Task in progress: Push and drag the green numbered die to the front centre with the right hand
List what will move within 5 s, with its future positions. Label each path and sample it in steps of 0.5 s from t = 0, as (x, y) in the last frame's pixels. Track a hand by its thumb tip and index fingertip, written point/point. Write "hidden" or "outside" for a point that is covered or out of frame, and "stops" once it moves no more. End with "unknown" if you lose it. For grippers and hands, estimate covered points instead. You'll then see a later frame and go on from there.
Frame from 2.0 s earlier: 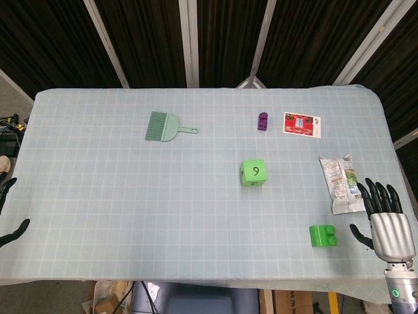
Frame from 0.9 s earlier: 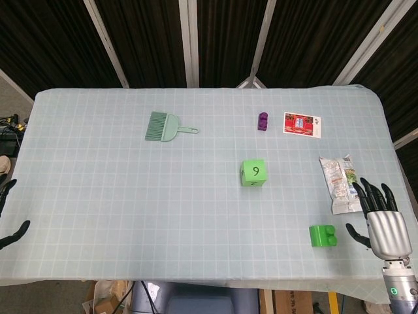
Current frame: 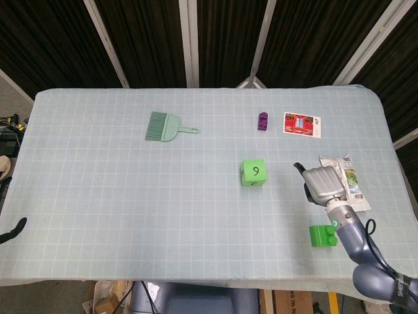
green numbered die: (253, 173) (253, 173) (253, 173) (253, 173) (253, 173) (251, 173) (244, 175) (237, 180) (226, 183) (223, 183) (231, 179)
right robot hand: (306, 185)/(295, 164) (281, 188)/(272, 164) (272, 185)/(266, 164) (271, 180)/(265, 160) (270, 181)/(264, 163) (266, 182)/(260, 163) (258, 184)/(251, 162) (249, 189)/(240, 166) (236, 195)/(223, 168) (233, 196)/(218, 169) (236, 194)/(222, 169)

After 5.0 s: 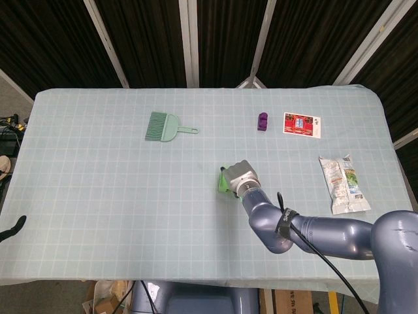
green numbered die: (231, 179) (231, 179) (231, 179) (231, 179) (231, 179) (229, 184) (230, 193) (234, 202) (238, 205) stops
right robot hand: (236, 194)/(222, 169) (237, 176)/(227, 152) (252, 169)/(227, 152) (256, 169)/(227, 157) (255, 172)/(227, 161) (250, 178)/(222, 167) (247, 185)/(220, 177) (246, 198)/(220, 191) (248, 205)/(222, 199) (242, 195)/(219, 182) (225, 164)/(212, 135)

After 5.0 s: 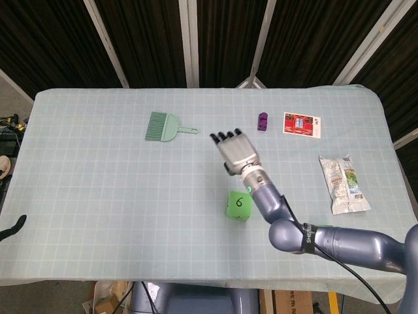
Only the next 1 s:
right robot hand: (225, 164)/(212, 135) (291, 149)/(288, 113) (343, 215)/(344, 179)

